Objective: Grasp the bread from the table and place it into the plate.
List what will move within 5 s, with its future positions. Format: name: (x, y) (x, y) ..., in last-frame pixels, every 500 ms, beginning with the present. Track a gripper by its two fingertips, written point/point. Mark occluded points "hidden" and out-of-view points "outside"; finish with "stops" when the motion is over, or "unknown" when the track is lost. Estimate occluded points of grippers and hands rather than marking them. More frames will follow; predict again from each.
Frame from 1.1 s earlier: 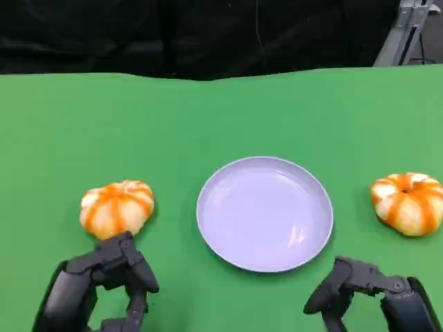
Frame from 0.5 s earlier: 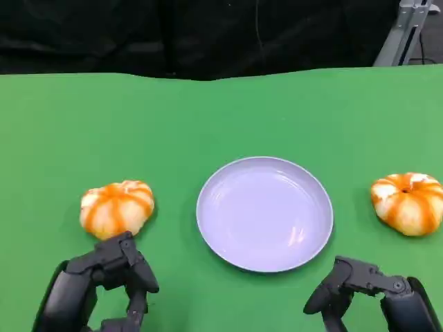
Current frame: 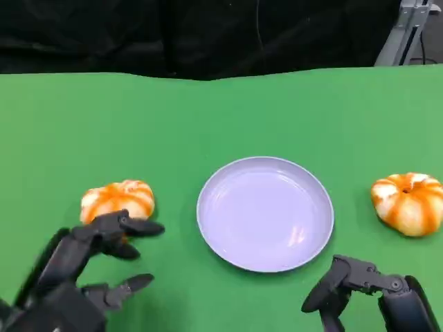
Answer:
orange striped bread roll: (117, 210) (117, 210) (134, 193) (151, 176) (168, 159) (242, 167) (256, 202) (260, 218) stops
left gripper: (152, 277)/(163, 229) (119, 243)/(133, 169) (143, 221)/(153, 163) (166, 199)/(173, 156) (190, 176)/(193, 149) (258, 189)/(267, 160) (260, 232)/(295, 177) (270, 228)/(291, 163) (242, 216)/(257, 169) (165, 252)/(194, 248) (148, 290)/(171, 298)
right gripper: (325, 306)/(304, 309) (323, 304)/(302, 308) (323, 305)/(302, 309) (323, 306)/(301, 310) (323, 307)/(301, 311) (321, 308)/(299, 313) (318, 313)/(296, 317) (320, 310)/(297, 314) (321, 308)/(299, 312) (323, 309)/(301, 313) (327, 308)/(305, 312)

